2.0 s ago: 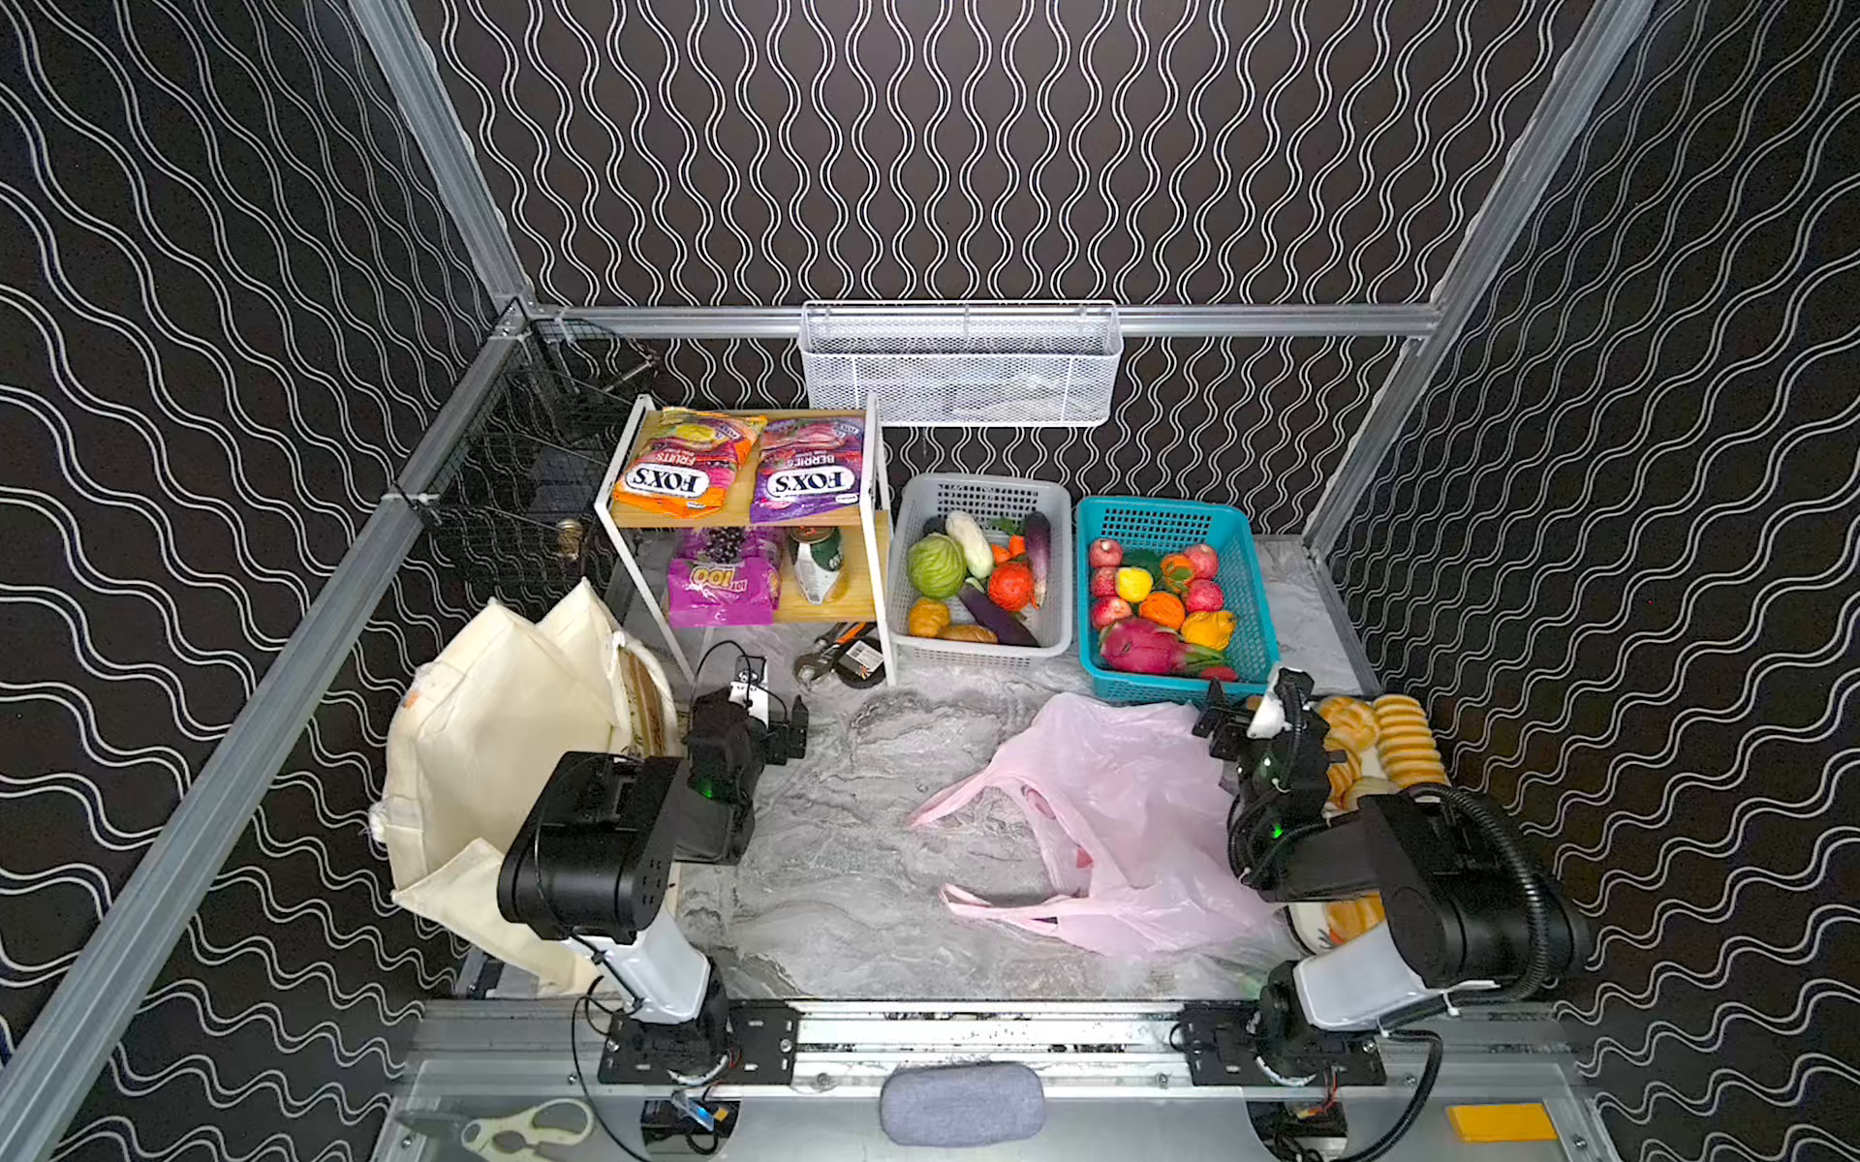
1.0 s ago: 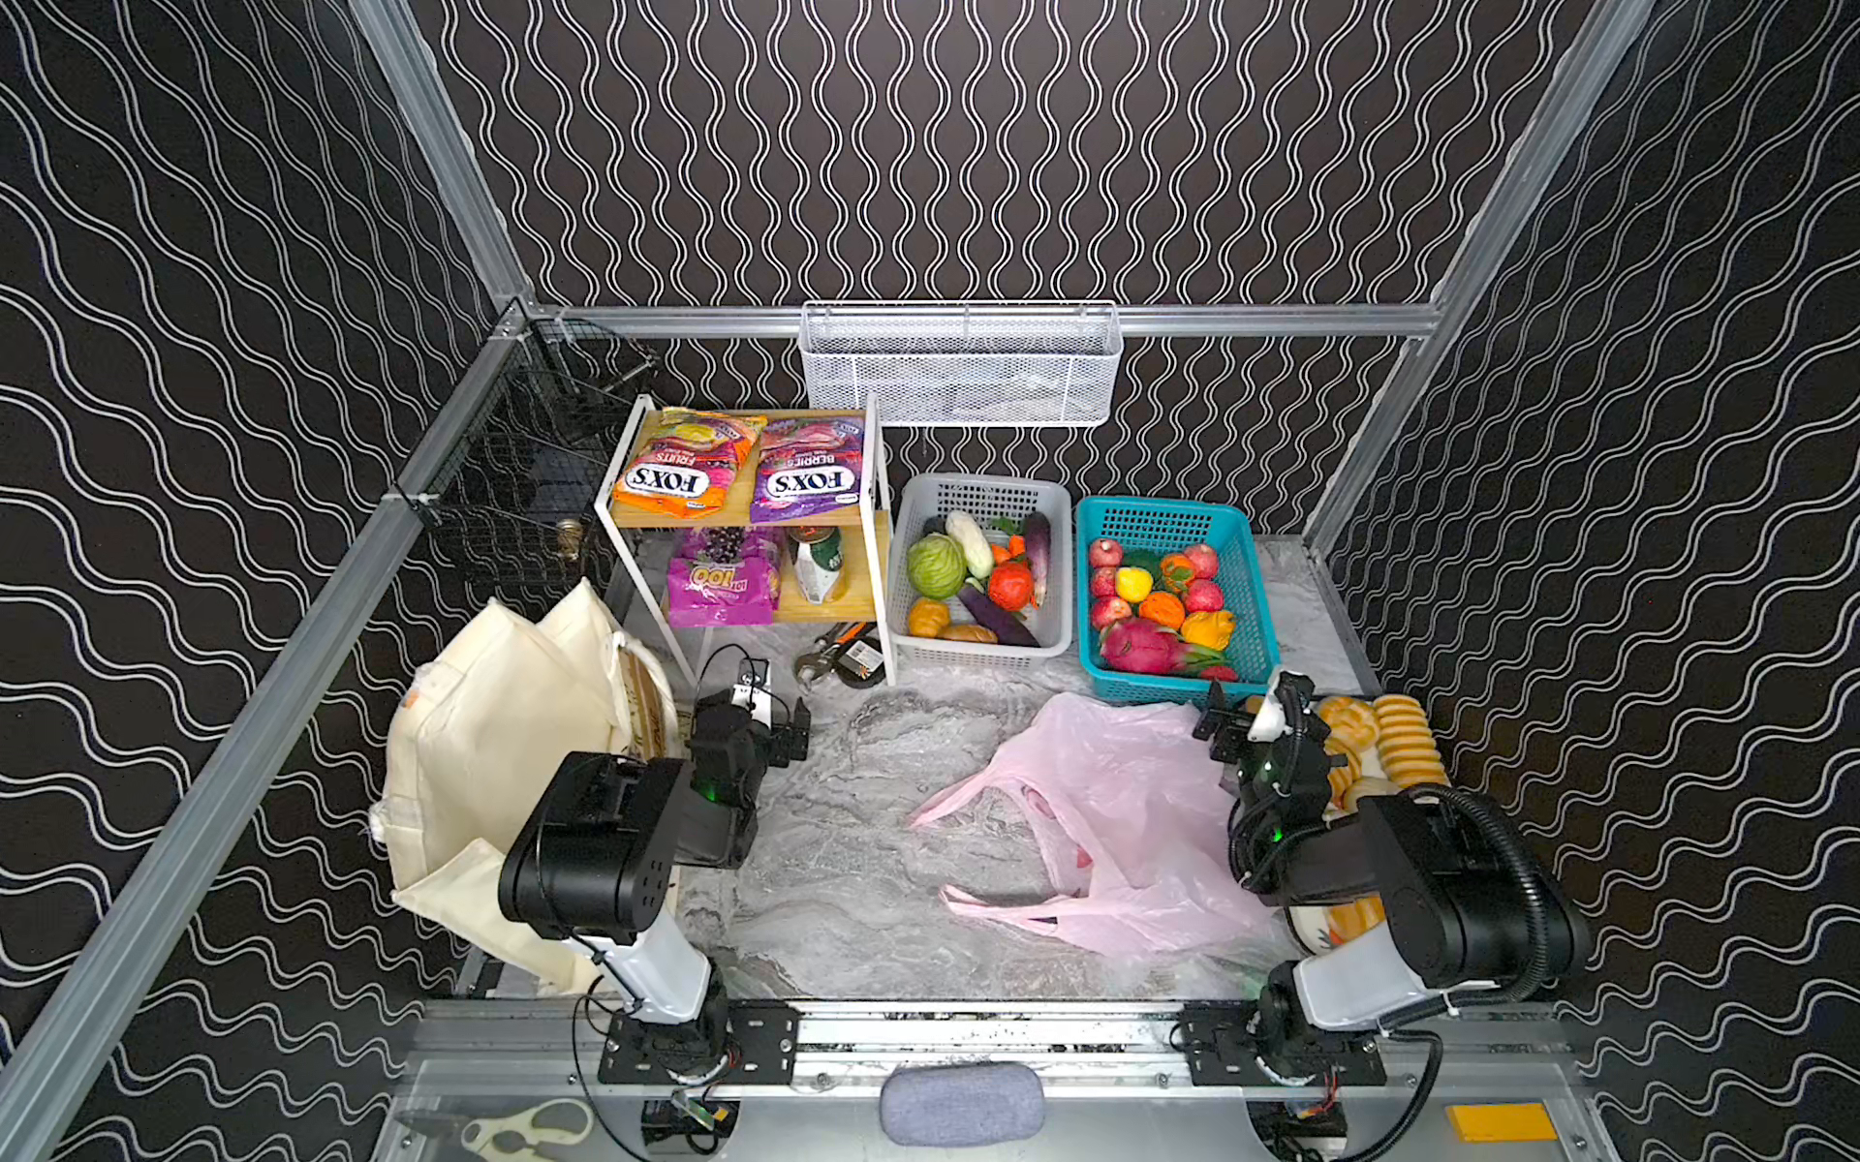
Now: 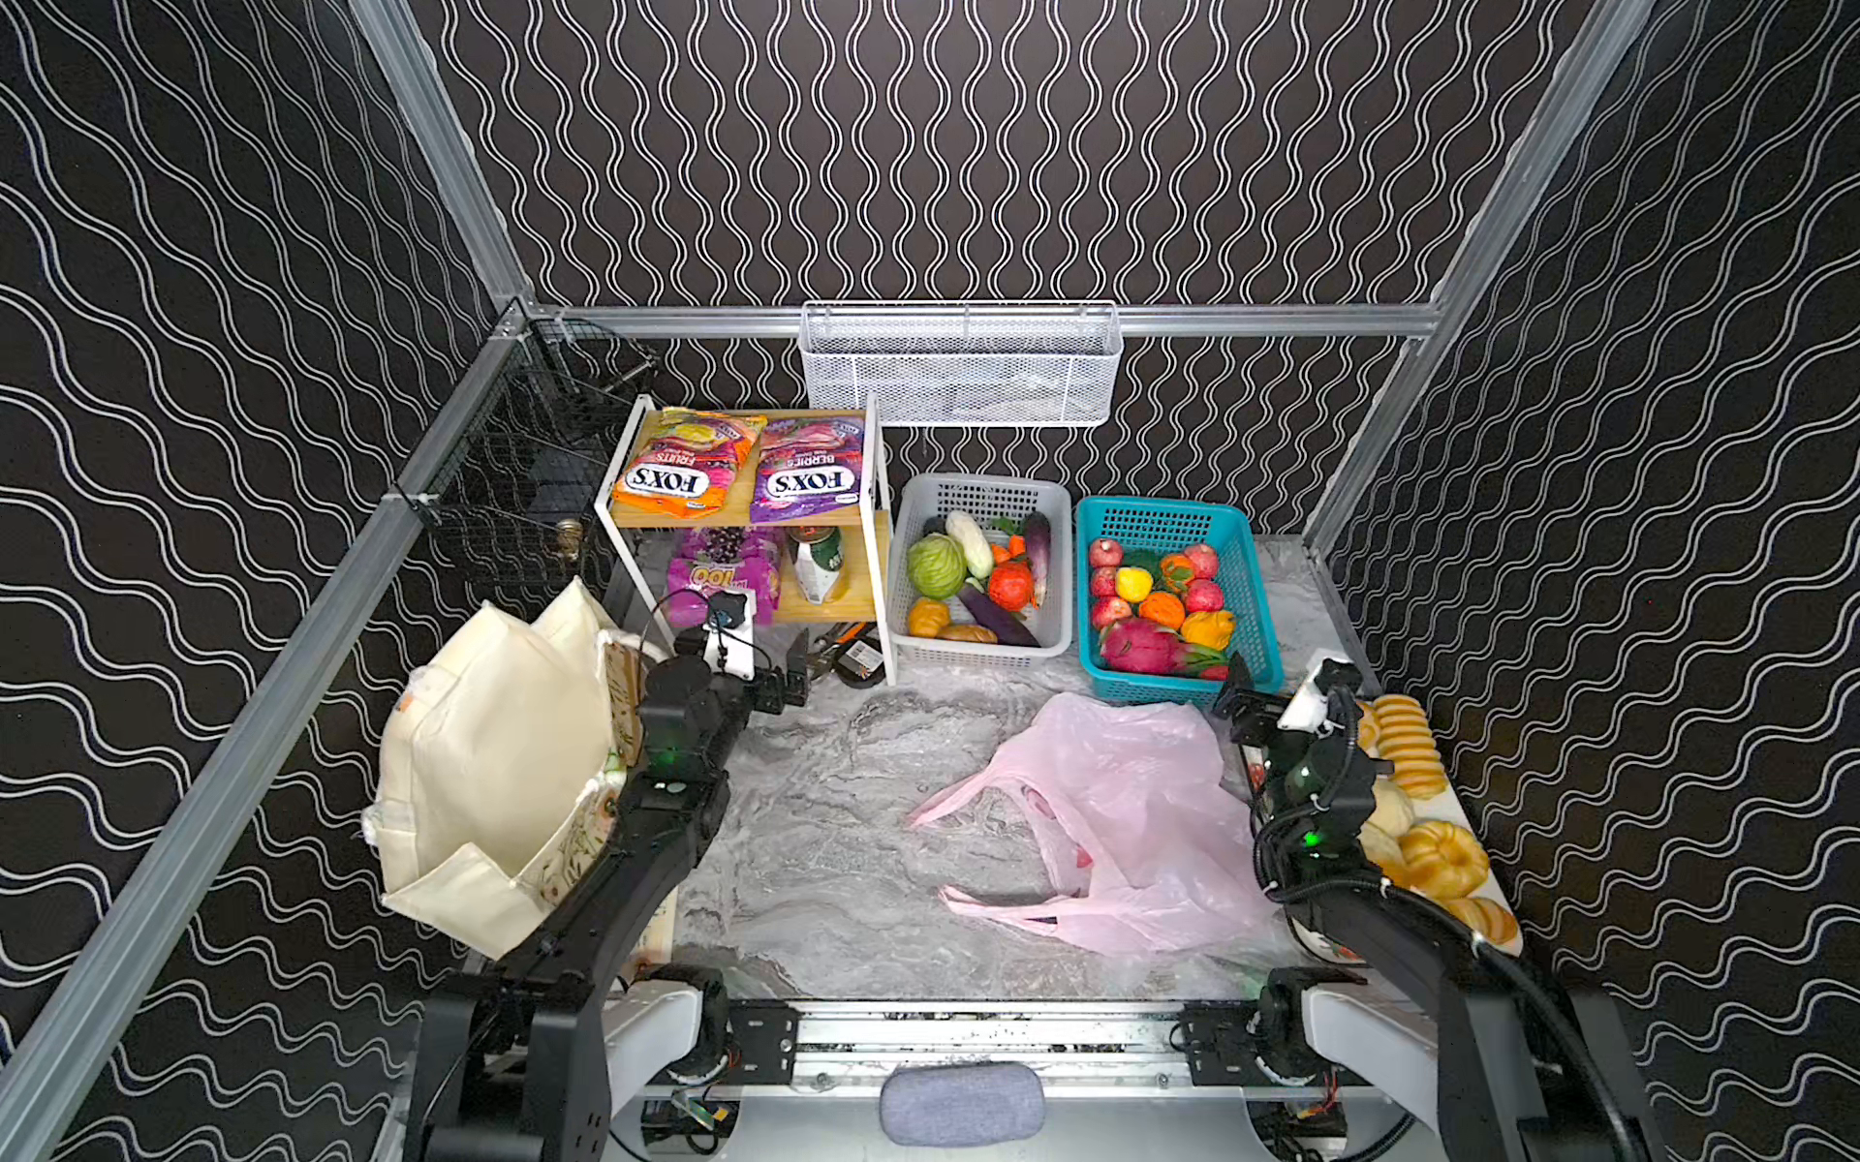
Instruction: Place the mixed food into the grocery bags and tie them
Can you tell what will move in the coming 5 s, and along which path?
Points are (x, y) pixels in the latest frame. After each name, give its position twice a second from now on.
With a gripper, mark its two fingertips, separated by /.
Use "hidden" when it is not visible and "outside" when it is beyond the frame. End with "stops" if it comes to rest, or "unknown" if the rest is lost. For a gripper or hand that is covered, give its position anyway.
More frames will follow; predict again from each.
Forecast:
cream canvas tote bag: (520, 781) (529, 781) (532, 781) (552, 784) (668, 784) (761, 799) (886, 787) (891, 780) (889, 773) (886, 773) (959, 762)
pink plastic bag: (1119, 831) (1119, 831) (1119, 831) (1119, 831) (1119, 831) (1119, 831) (1142, 831) (1142, 831) (1154, 837) (1154, 837) (1174, 849)
robot's left gripper: (732, 618)/(806, 632) (708, 609)/(787, 610) (562, 720)/(644, 687) (650, 728)/(654, 727) (736, 741)/(737, 740) (847, 733)/(848, 733) (963, 714)/(964, 715) (957, 706)/(958, 706) (859, 637)/(927, 651) (736, 677)/(806, 663) (861, 686)/(883, 678)
robot's right gripper: (1237, 655)/(1315, 670) (1102, 694)/(1133, 688) (1039, 717)/(1069, 689) (1035, 718)/(1069, 695) (1030, 711)/(1066, 692) (1061, 681)/(1104, 684) (1077, 645)/(1123, 671) (1067, 652)/(1116, 682) (1034, 647)/(1067, 669) (947, 661)/(990, 672) (1033, 644)/(1038, 645)

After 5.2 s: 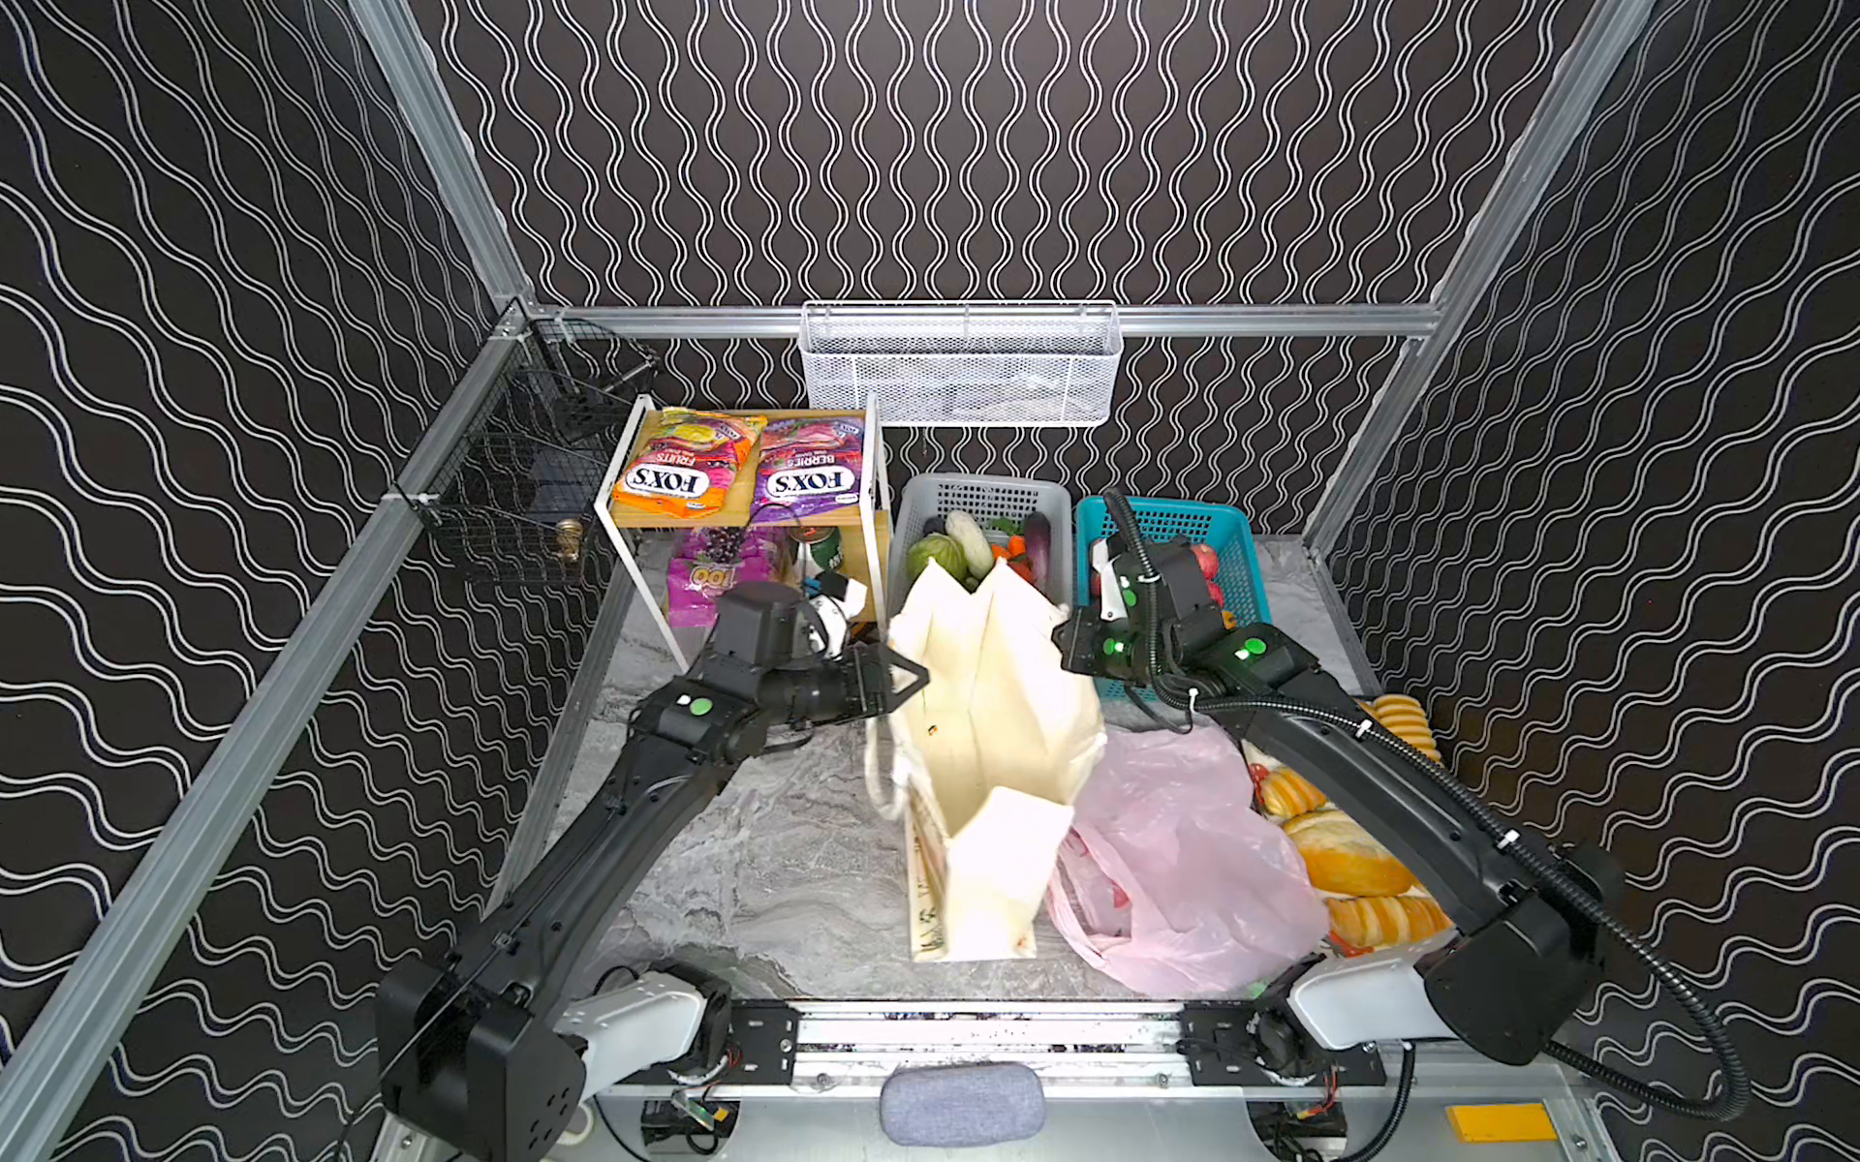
green drink can: (820, 561) (820, 561) (820, 561) (820, 561) (820, 561) (820, 561) (817, 565) (798, 587) (818, 593) (866, 608) (924, 639)
robot's left gripper: (899, 684)/(929, 675) (808, 628)/(863, 625) (766, 611)/(822, 620) (783, 580)/(839, 593) (789, 560)/(845, 573) (797, 562)/(852, 575) (806, 558)/(841, 565) (789, 596)/(833, 606) (755, 589)/(808, 609) (851, 616)/(882, 661) (912, 639)/(933, 693)
robot's right gripper: (1055, 632)/(1064, 633) (1053, 632)/(1090, 634) (1059, 632)/(1095, 632) (1059, 643)/(1095, 645) (1057, 646)/(1094, 650) (1059, 653)/(1096, 657) (1062, 664)/(1099, 668) (1062, 653)/(1098, 656) (1042, 620)/(1073, 603) (959, 672)/(993, 616) (915, 656)/(950, 598)

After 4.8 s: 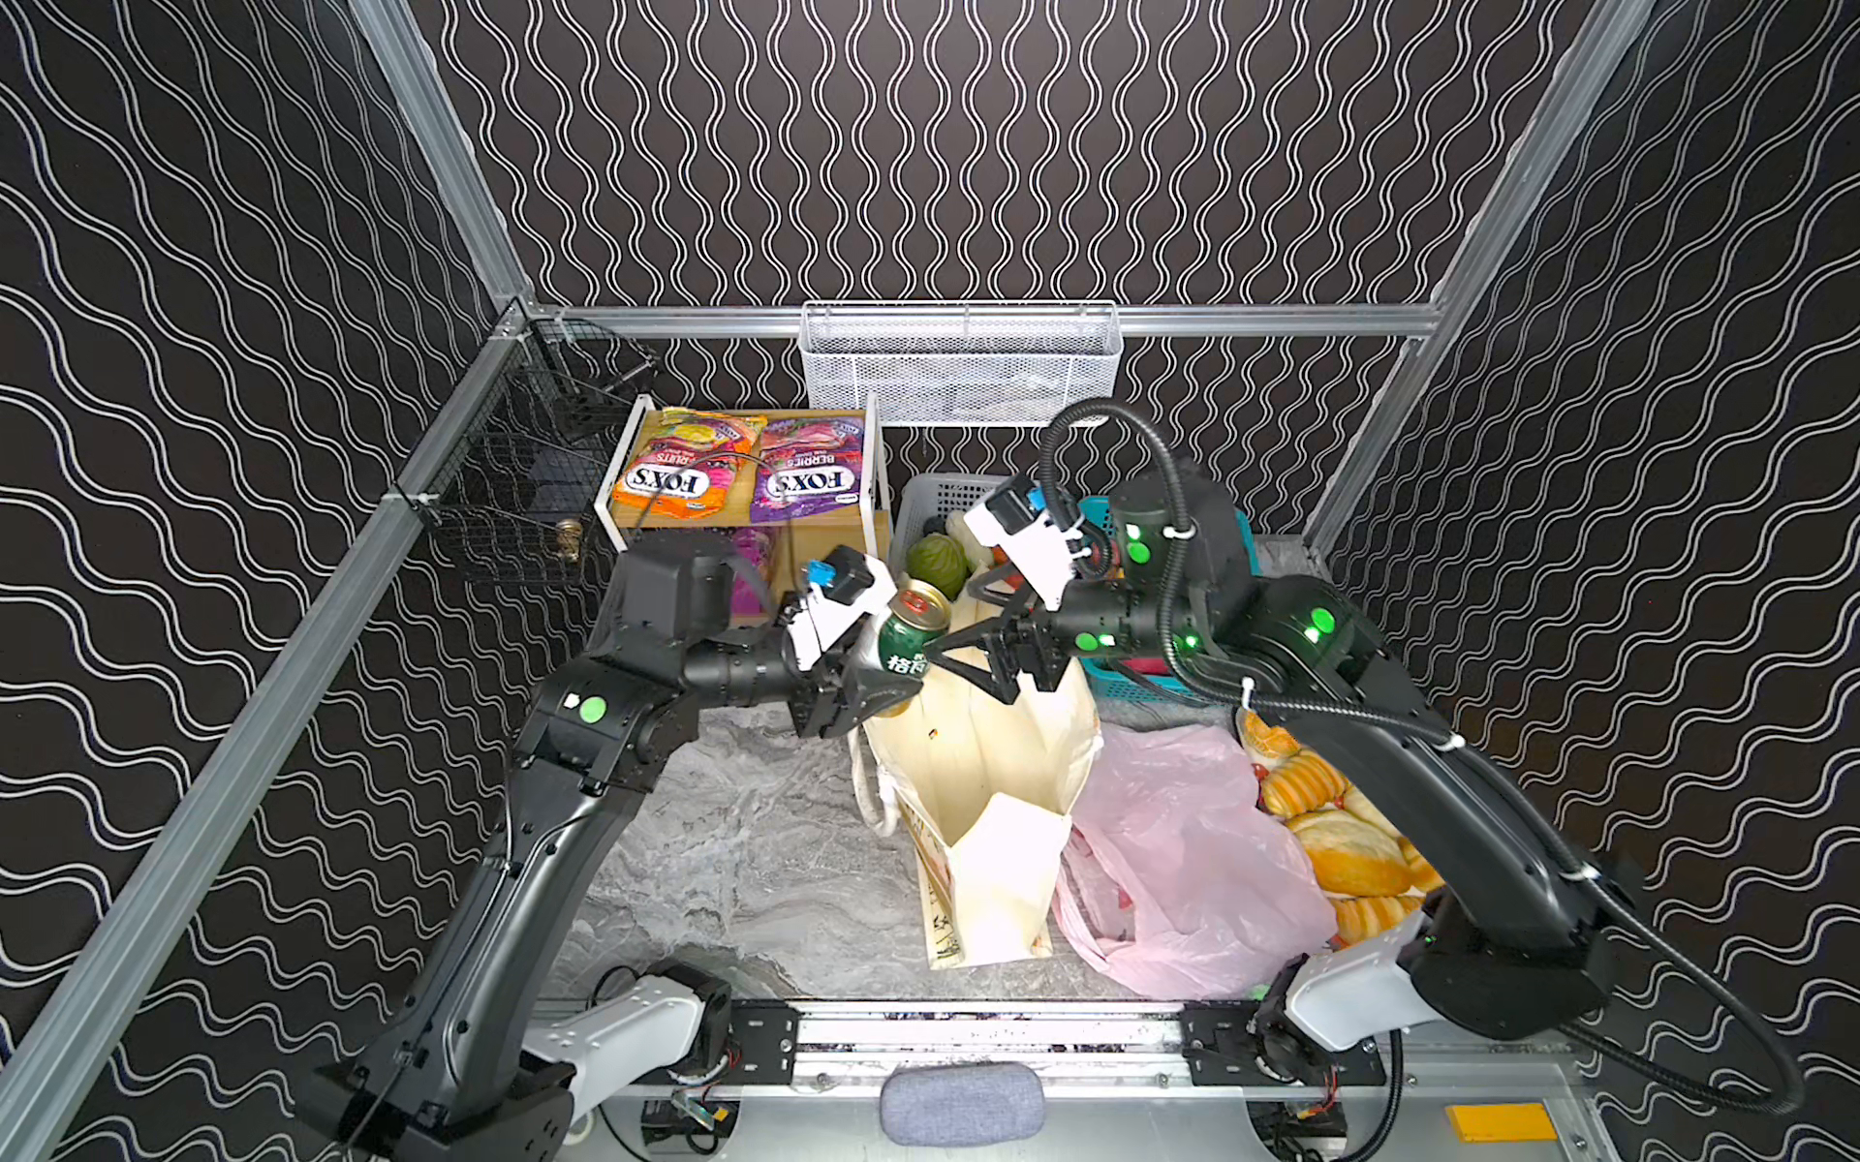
green drink can: (910, 630) (945, 651) (962, 651) (962, 694) (955, 690) (944, 677) (937, 681) (933, 683) (935, 685) (938, 704) (935, 725)
robot's left gripper: (895, 629)/(917, 682) (919, 644)/(939, 700) (883, 616)/(928, 682) (817, 644)/(891, 664) (789, 590)/(862, 560) (773, 575)/(839, 528) (766, 571)/(831, 522) (748, 554)/(814, 505) (763, 625)/(843, 603) (865, 683)/(905, 677) (872, 693)/(872, 692)
robot's right gripper: (928, 652)/(966, 591) (915, 659)/(937, 620) (950, 636)/(984, 604) (946, 680)/(984, 653) (937, 675)/(976, 652) (922, 662)/(963, 641) (914, 670)/(953, 649) (912, 671)/(951, 651) (915, 671)/(955, 651) (919, 693)/(959, 675) (929, 729)/(967, 706)

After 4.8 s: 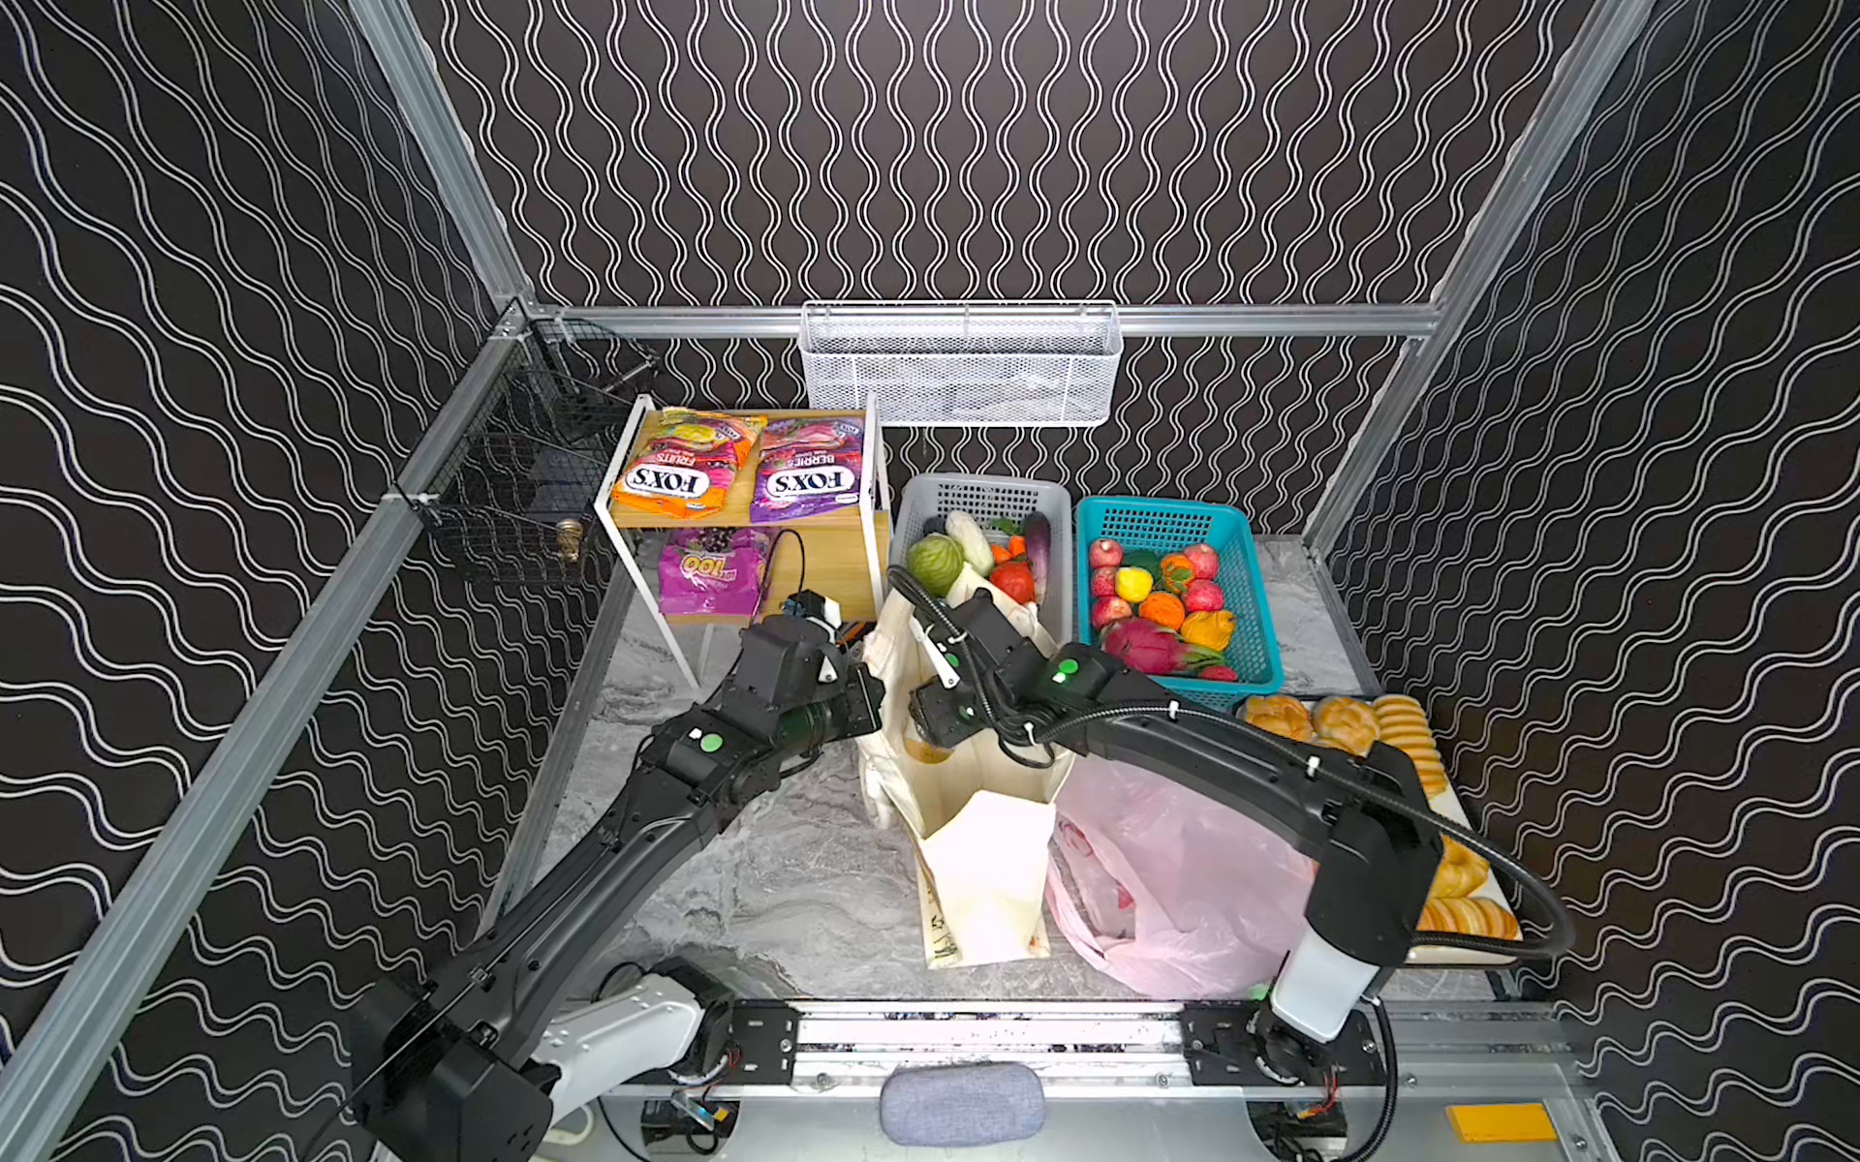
robot's left gripper: (876, 688)/(882, 686) (872, 686)/(873, 685) (875, 679)/(877, 679) (869, 674)/(877, 670) (869, 678)/(875, 675) (870, 679)/(875, 677) (869, 679)/(874, 677) (868, 678)/(875, 676) (884, 675)/(891, 673) (811, 625)/(866, 621) (740, 643)/(768, 623)
robot's right gripper: (916, 708)/(955, 686) (919, 716)/(958, 697) (915, 714)/(954, 699) (914, 716)/(952, 700) (897, 707)/(949, 686) (894, 683)/(953, 660) (918, 650)/(979, 626) (996, 640)/(1036, 637) (1036, 659)/(1038, 659) (1022, 645)/(1060, 643) (1058, 636)/(1101, 633)

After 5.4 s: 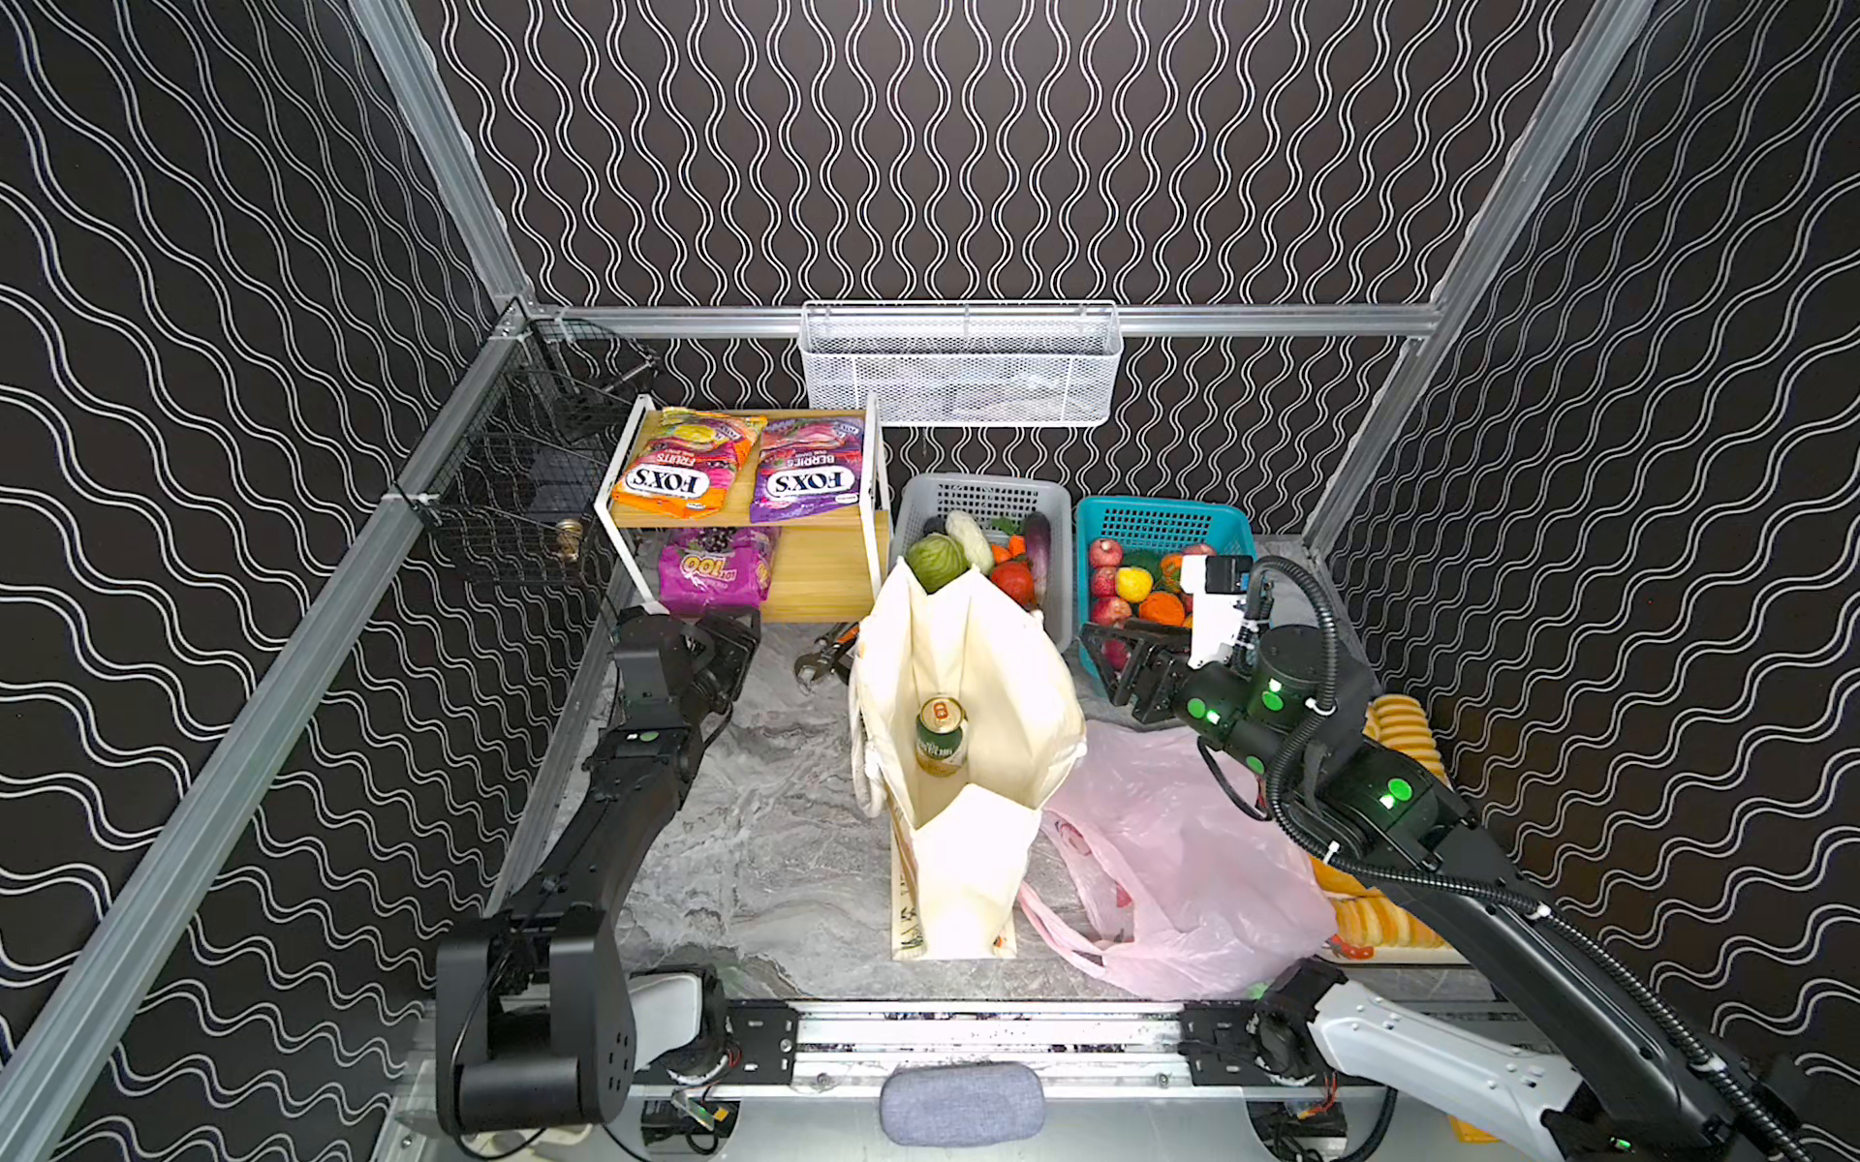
magenta grape candy packet: (715, 566) (715, 564) (717, 561) (721, 565) (725, 577) (727, 584) (727, 588) (716, 594) (718, 603) (758, 619) (855, 655)
robot's left gripper: (743, 642)/(754, 610) (751, 619)/(753, 588) (747, 610)/(746, 579) (754, 595)/(754, 593) (755, 625)/(755, 625) (741, 642)/(739, 597) (744, 614)/(742, 605) (738, 619)/(738, 616) (708, 658)/(711, 656) (754, 643)/(756, 642) (874, 686)/(876, 686)
robot's right gripper: (1084, 631)/(1124, 625) (1084, 636)/(1124, 631) (1084, 636)/(1124, 632) (1083, 636)/(1123, 632) (1083, 635)/(1123, 632) (1079, 636)/(1118, 634) (1079, 638)/(1118, 635) (1076, 636)/(1119, 633) (1071, 643)/(1117, 639) (1044, 659)/(1088, 655) (1037, 667)/(1080, 662)

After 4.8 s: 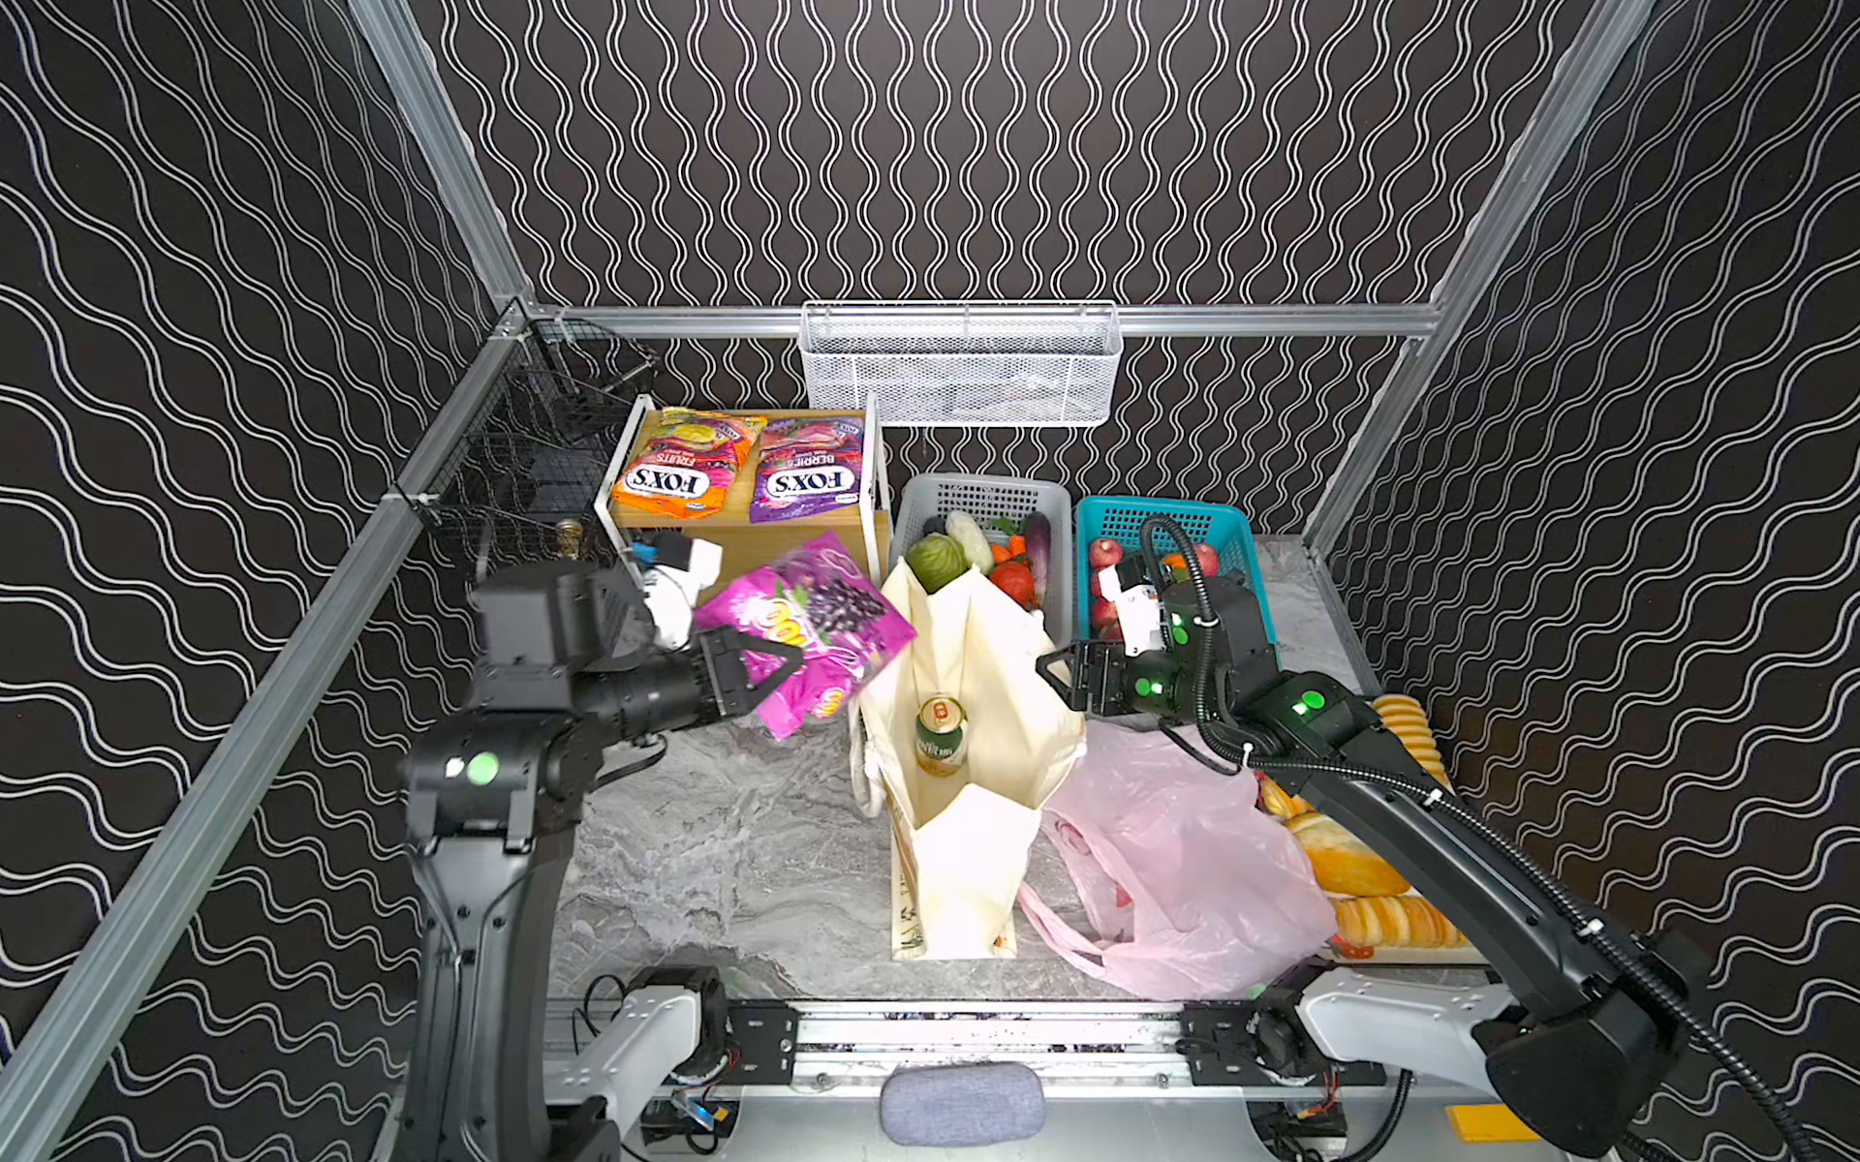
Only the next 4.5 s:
magenta grape candy packet: (805, 633) (930, 688) (940, 745) (938, 781) (924, 779) stops
robot's left gripper: (801, 656)/(803, 656) (924, 706)/(928, 707) (934, 764)/(938, 765) (944, 801)/(948, 802) (941, 751)/(980, 769) (827, 593)/(870, 599) (712, 470)/(747, 455) (748, 467)/(774, 451) (751, 469)/(787, 454) (764, 480)/(797, 468)
robot's right gripper: (1039, 665)/(1082, 661) (1037, 677)/(1080, 672) (1029, 696)/(1065, 690) (1022, 693)/(1052, 687) (1025, 689)/(1058, 683) (1039, 670)/(1079, 661) (1055, 652)/(1095, 639) stops

